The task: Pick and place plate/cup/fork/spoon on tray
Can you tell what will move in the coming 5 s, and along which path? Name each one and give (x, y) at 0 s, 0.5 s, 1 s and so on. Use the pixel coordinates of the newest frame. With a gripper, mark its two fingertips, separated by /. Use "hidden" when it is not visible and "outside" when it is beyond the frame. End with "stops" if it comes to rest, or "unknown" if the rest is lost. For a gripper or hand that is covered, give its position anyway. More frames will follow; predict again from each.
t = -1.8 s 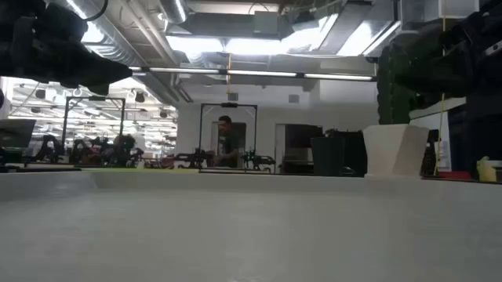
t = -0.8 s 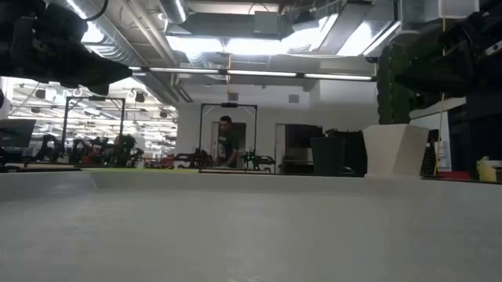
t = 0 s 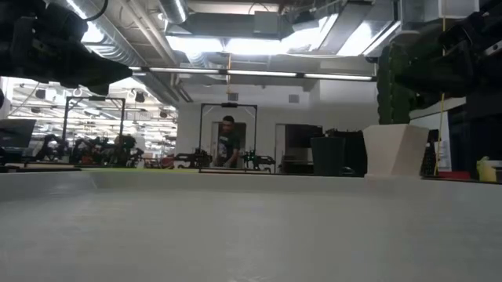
left gripper: (132, 73)/(107, 95) (132, 73)/(107, 95) (132, 73)/(107, 95) (131, 58)/(107, 94) (69, 63)/(53, 88) (7, 77)/(1, 87) (12, 107)/(4, 114) (17, 138)/(7, 140) (19, 163)/(9, 161) (14, 168)/(6, 165) (8, 173)/(3, 169)
right gripper: (395, 79)/(411, 102) (395, 79)/(411, 102) (395, 78)/(411, 102) (395, 64)/(410, 101) (394, 59)/(410, 100) (394, 59)/(410, 100) (394, 64)/(411, 100) (394, 68)/(411, 101) (394, 73)/(411, 102) (394, 75)/(411, 100) (394, 77)/(411, 99)

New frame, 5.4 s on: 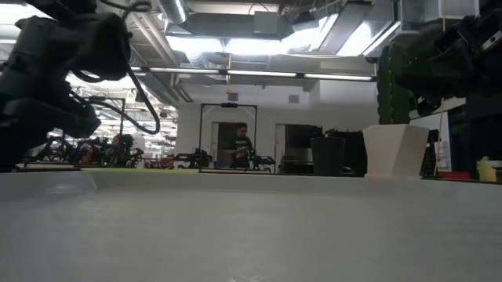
left gripper: (4, 177)/(0, 172) (96, 169)/(92, 167) (135, 173)/(132, 172) (138, 185)/(136, 183) (182, 163)/(179, 163) (163, 181)/(161, 180) (208, 164)/(205, 165) (214, 175)/(211, 174) (234, 171)/(230, 170) (251, 157)/(246, 157) (232, 159)/(229, 159)

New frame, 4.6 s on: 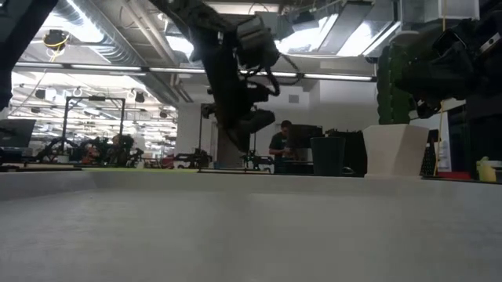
left gripper: (248, 153)/(244, 153) (228, 160)/(225, 160) (214, 171)/(211, 170) (206, 180)/(204, 179) (209, 174)/(207, 173) (263, 171)/(258, 171) (266, 182)/(262, 180) (230, 164)/(227, 162) (189, 152)/(185, 150) (184, 172)/(181, 170) (193, 172)/(190, 170)

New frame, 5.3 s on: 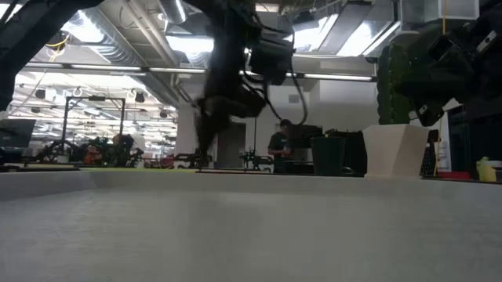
dark green cup: (328, 159) (328, 159) (328, 159) (328, 159) (328, 159) (328, 159) (327, 159) (325, 158) (338, 147) (368, 124) (395, 119)
left gripper: (203, 160)/(201, 157) (122, 139)/(119, 138) (133, 136)/(130, 135) (144, 133)/(141, 132) (149, 132)/(145, 131) (149, 132)/(145, 131) (149, 132)/(145, 131) (149, 133)/(145, 132) (146, 141)/(142, 140) (139, 157)/(135, 156) (135, 167)/(131, 166)
right gripper: (393, 89)/(409, 103) (387, 44)/(394, 53) (353, 74)/(358, 79) (318, 103)/(322, 104) (314, 124)/(318, 125) (322, 134)/(327, 135) (326, 142)/(330, 143) (325, 143)/(328, 143) (336, 129)/(339, 128) (367, 99)/(367, 97) (394, 89)/(392, 85)

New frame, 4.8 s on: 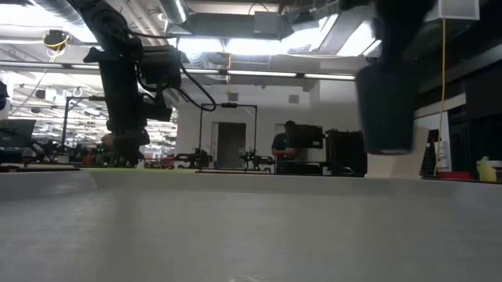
dark green cup: (387, 110) (407, 133) (419, 148) stops
lime green plate: (140, 172) (140, 172) (140, 172) (140, 172) (140, 172) (140, 172) (140, 172) (140, 172) (140, 171) (150, 160) (187, 114)
left gripper: (135, 167)/(131, 166) (135, 167)/(131, 166) (135, 167)/(131, 166) (133, 168)/(131, 166) (129, 167)/(130, 164) (125, 167)/(128, 162) (120, 171)/(128, 162) (114, 180)/(127, 164) (113, 187)/(125, 171) (133, 158)/(142, 152) (161, 76)/(164, 69)
right gripper: (386, 81)/(384, 78) (407, 100)/(404, 97) (405, 85)/(406, 80) (381, 40)/(388, 34) (372, 29)/(379, 25) (364, 17)/(370, 16) (358, 10)/(363, 11) (356, 10)/(362, 11) (355, 10)/(361, 11) (356, 12)/(362, 13) (361, 21)/(366, 22)

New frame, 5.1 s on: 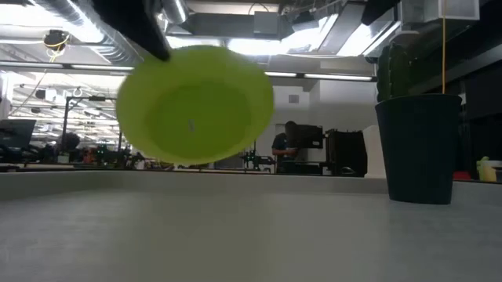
lime green plate: (195, 105) (188, 96) (192, 94) (175, 142) (158, 190) (161, 193) (162, 194) (163, 195) (167, 198) (173, 204) (178, 209)
left gripper: (166, 60)/(169, 52) (115, 62)/(120, 52) (69, 56)/(76, 44) (78, 45)/(93, 29) (88, 34)/(110, 14) (132, 115)/(141, 106) (136, 162)/(141, 158) (126, 174)/(132, 170) (124, 155)/(130, 151) (123, 120)/(128, 116) (122, 86)/(126, 82)
right gripper: (362, 23)/(367, 24) (351, 18)/(357, 20) (346, 19)/(352, 21) (345, 26)/(351, 28) (344, 33)/(349, 35) (344, 33)/(350, 36) (345, 34)/(351, 37) (346, 34)/(351, 37) (332, 41)/(338, 43) (310, 51)/(315, 53) (287, 62)/(292, 63)

